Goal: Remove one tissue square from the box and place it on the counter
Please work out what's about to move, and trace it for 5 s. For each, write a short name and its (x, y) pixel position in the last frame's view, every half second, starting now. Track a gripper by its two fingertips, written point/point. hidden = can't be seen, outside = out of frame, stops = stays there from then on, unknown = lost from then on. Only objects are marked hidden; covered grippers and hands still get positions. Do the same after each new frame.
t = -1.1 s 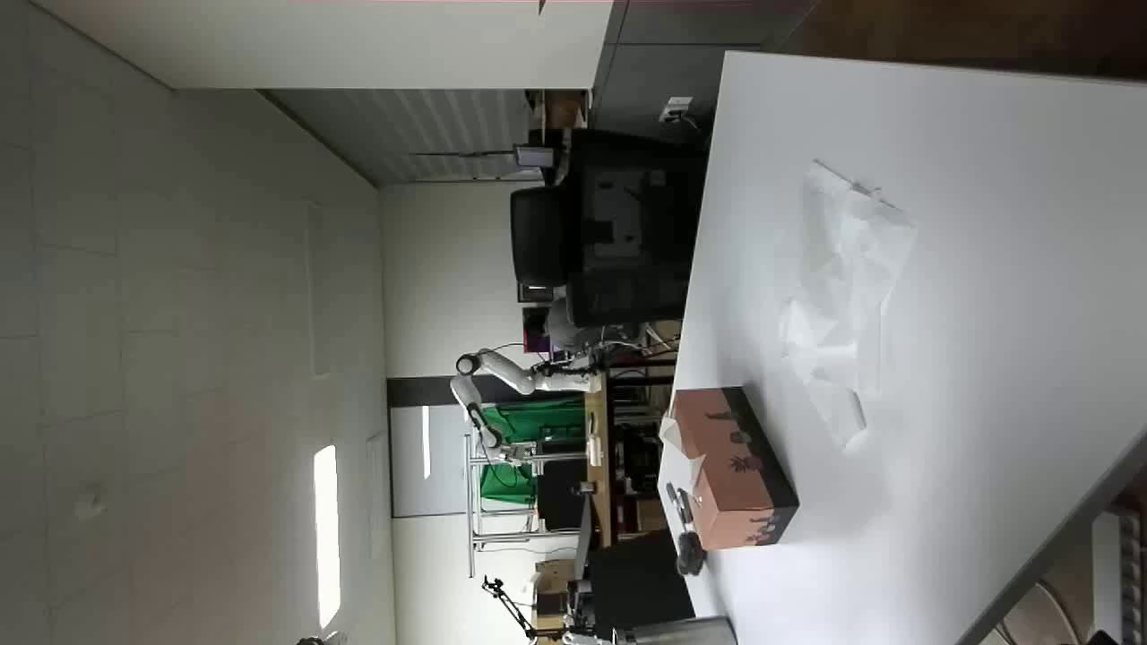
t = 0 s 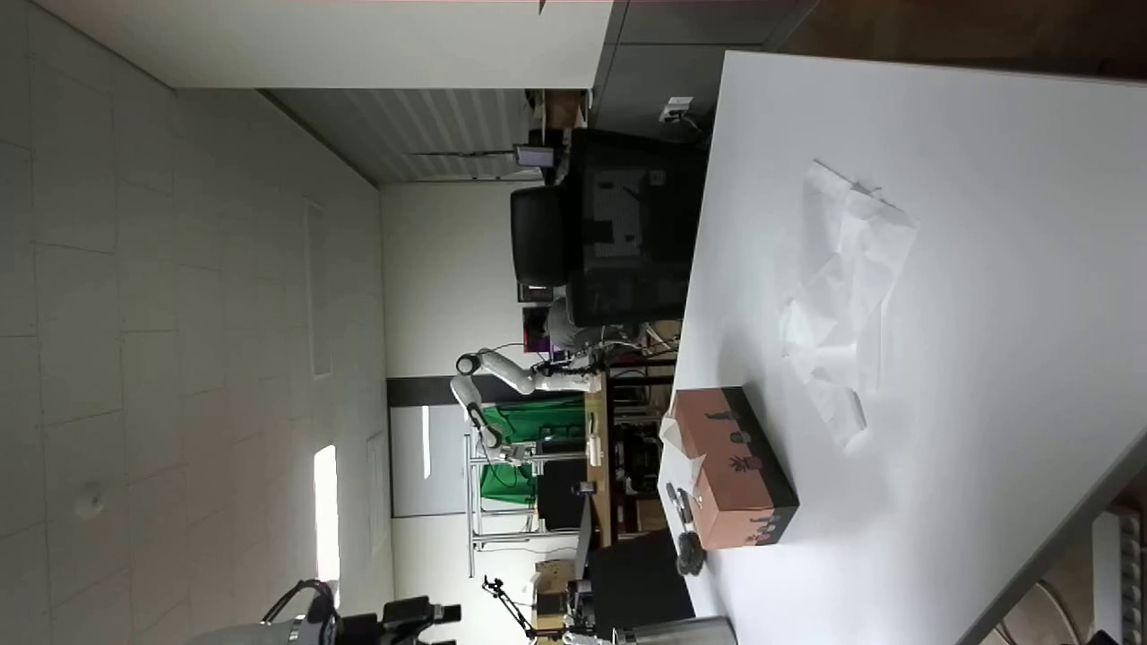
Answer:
black robot gripper: (461, 613)/(455, 643) (523, 483)/(516, 511) (602, 446)/(599, 464) (641, 448)/(629, 456) (669, 442)/(653, 449) (687, 453)/(673, 448) (704, 444)/(687, 440) (710, 426)/(689, 432) (699, 431)/(687, 434) (688, 436)/(683, 436) (677, 440)/(673, 440)

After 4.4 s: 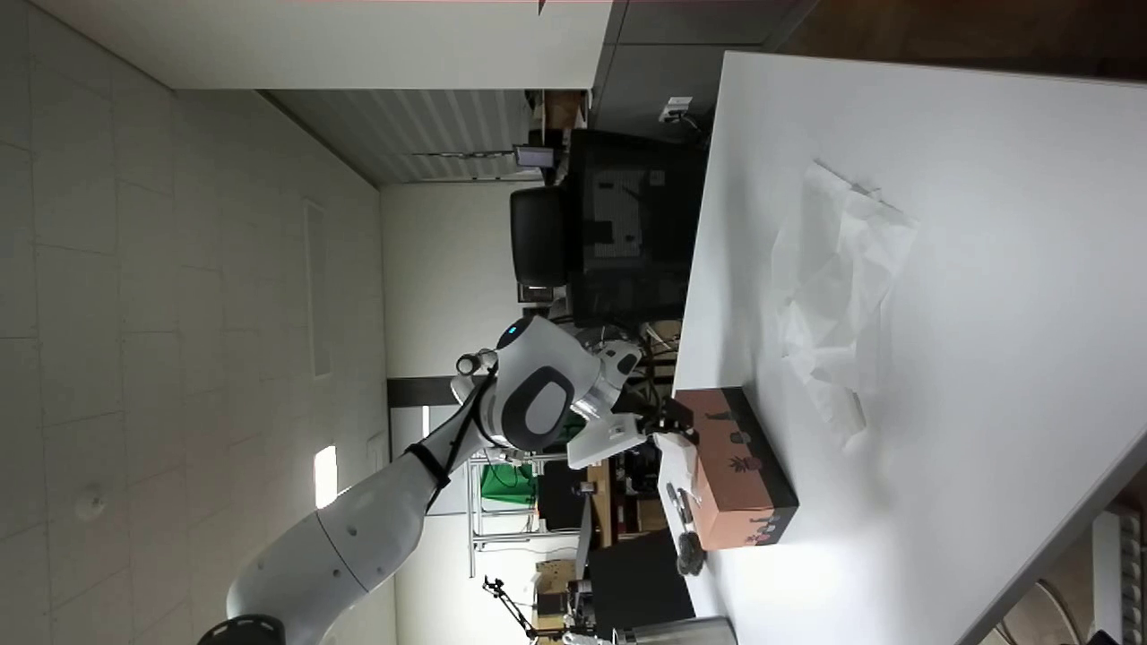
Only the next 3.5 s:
white tissue: (679, 459) (678, 461) (678, 463) (660, 429) (632, 371) (661, 322) (730, 299) (743, 298)
black robot gripper: (690, 435)/(685, 435) (680, 439)/(675, 439) (669, 443)/(665, 443) (643, 413)/(639, 413) (606, 361)/(602, 361) (631, 315)/(627, 315) (711, 306)/(703, 308) (701, 326)/(687, 340)

